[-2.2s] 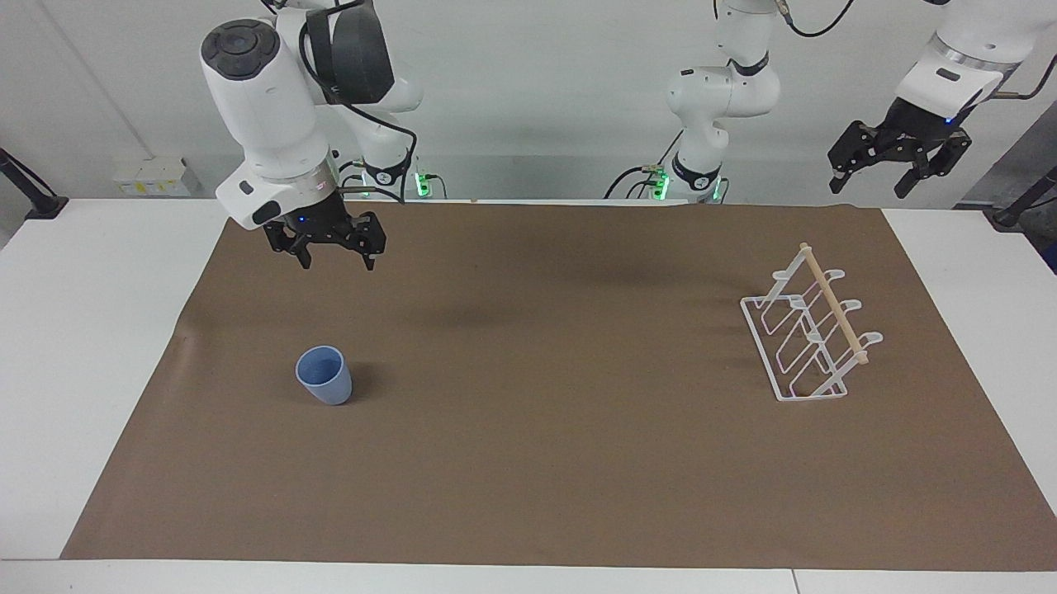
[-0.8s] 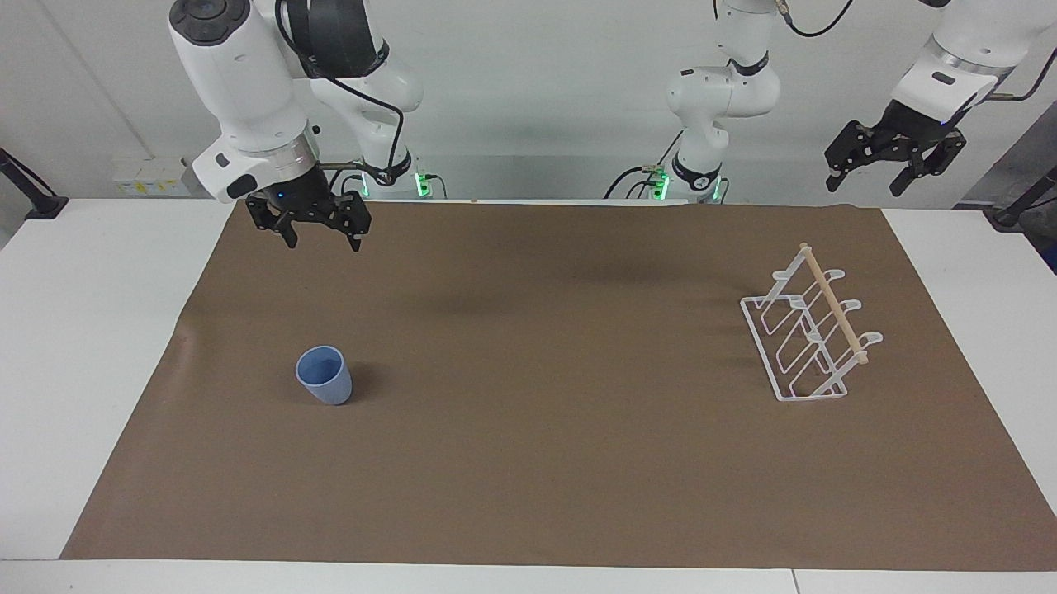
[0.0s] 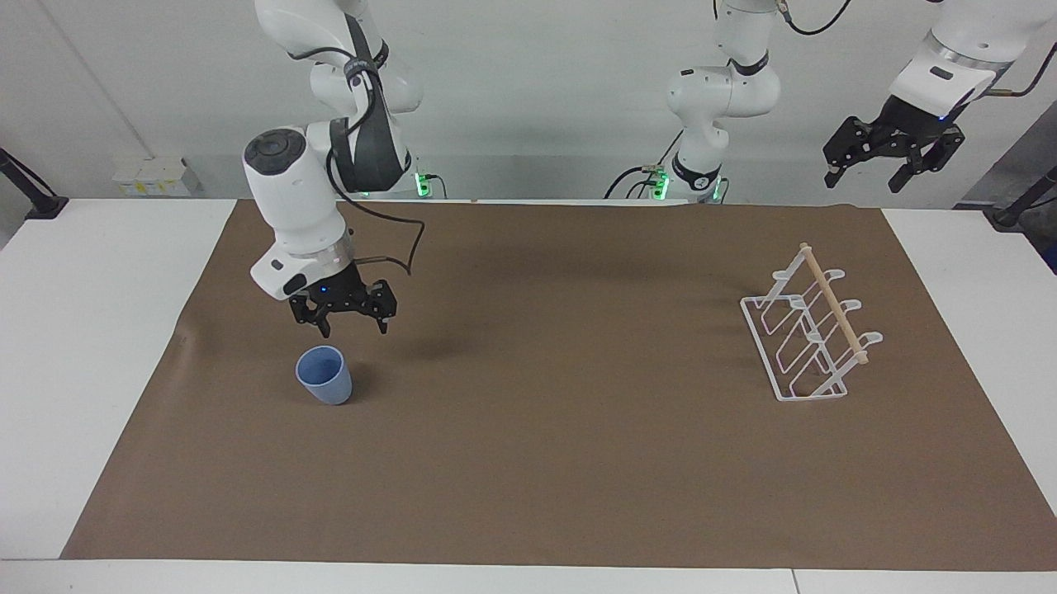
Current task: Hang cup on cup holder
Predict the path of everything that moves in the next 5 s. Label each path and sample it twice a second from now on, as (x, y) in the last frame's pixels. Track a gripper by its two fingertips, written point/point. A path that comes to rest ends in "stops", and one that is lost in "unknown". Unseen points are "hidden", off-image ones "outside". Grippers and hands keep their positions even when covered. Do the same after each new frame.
blue cup: (325, 375) (325, 375) (325, 374) (325, 372) (318, 355) (391, 299) (490, 232) (634, 177) (692, 170) stops
robot's left gripper: (833, 183)/(893, 186) (833, 183)/(893, 186) (832, 183)/(892, 186) (834, 183)/(894, 186) (834, 183)/(894, 186) (837, 182)/(897, 185) (817, 184)/(877, 191) (774, 178)/(827, 207) (742, 165)/(766, 206) (728, 160)/(737, 201) (711, 162)/(722, 200)
robot's right gripper: (330, 335)/(382, 331) (331, 359)/(380, 355) (325, 362)/(367, 357) (345, 364)/(349, 364) (339, 354)/(342, 353) (379, 268)/(382, 267) (501, 210)/(503, 208) (640, 154)/(643, 152) (694, 157)/(697, 155) stops

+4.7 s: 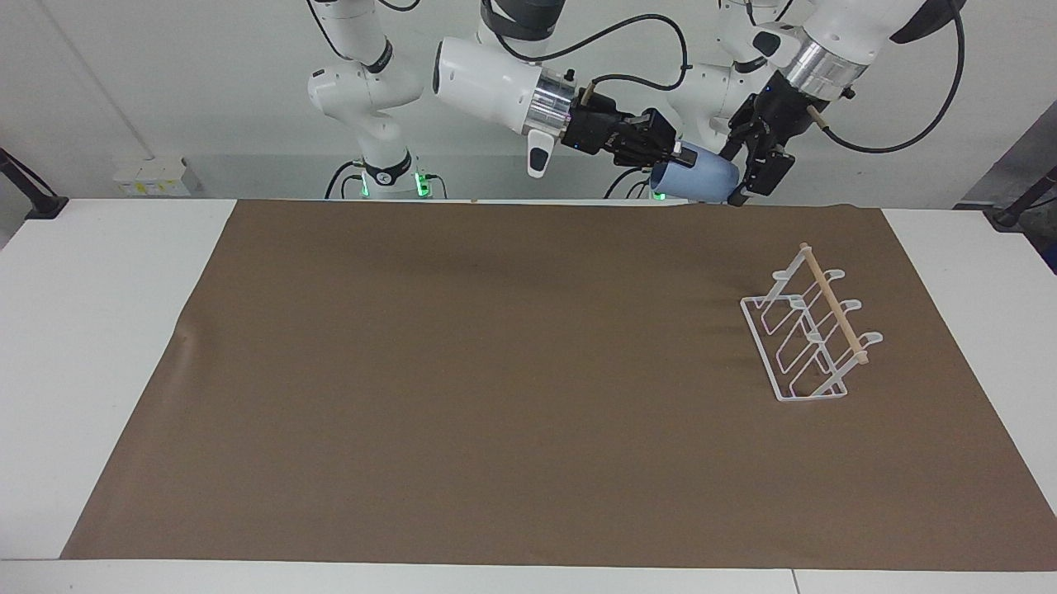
blue cup: (695, 175) (694, 175) (692, 178) (694, 178) (727, 189) (766, 204) (792, 235) (818, 267) (835, 295) (838, 309) (841, 322)
robot's left gripper: (724, 163)/(735, 202) (697, 162)/(708, 199) (687, 173)/(695, 203) (690, 174)/(697, 204) (721, 185)/(731, 214) (763, 198)/(776, 227) (804, 233)/(817, 259) (827, 258)/(843, 283) (838, 290)/(851, 316) (845, 302)/(855, 329) (848, 311)/(859, 338)
robot's right gripper: (693, 162)/(695, 161) (693, 164)/(695, 162) (693, 166)/(694, 164) (694, 166)/(696, 165) (687, 172)/(700, 163) (672, 184)/(693, 167) (639, 215)/(667, 196) (640, 215)/(666, 197) (629, 223)/(657, 204) stops

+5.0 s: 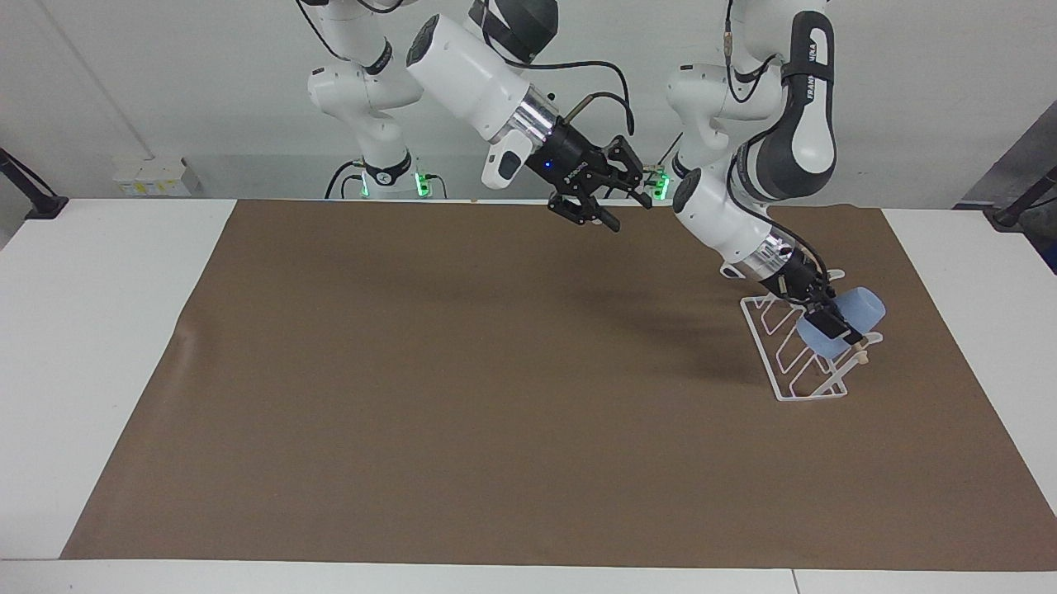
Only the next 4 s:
blue cup: (841, 322) (840, 322) (804, 351) stops
robot's left gripper: (848, 311)/(859, 337) (848, 310)/(858, 337) (843, 307)/(854, 337) (841, 303)/(854, 335) (831, 284)/(859, 307) (796, 244)/(849, 254) (793, 201)/(854, 205) (802, 203)/(862, 205) (816, 209)/(876, 212)
robot's right gripper: (627, 224)/(656, 205) (575, 242)/(604, 228) (568, 237)/(598, 225) (454, 293)/(489, 280) (357, 309)/(397, 301) (340, 311)/(376, 307) (338, 296)/(377, 294) (305, 277)/(354, 277) (288, 268)/(345, 269)

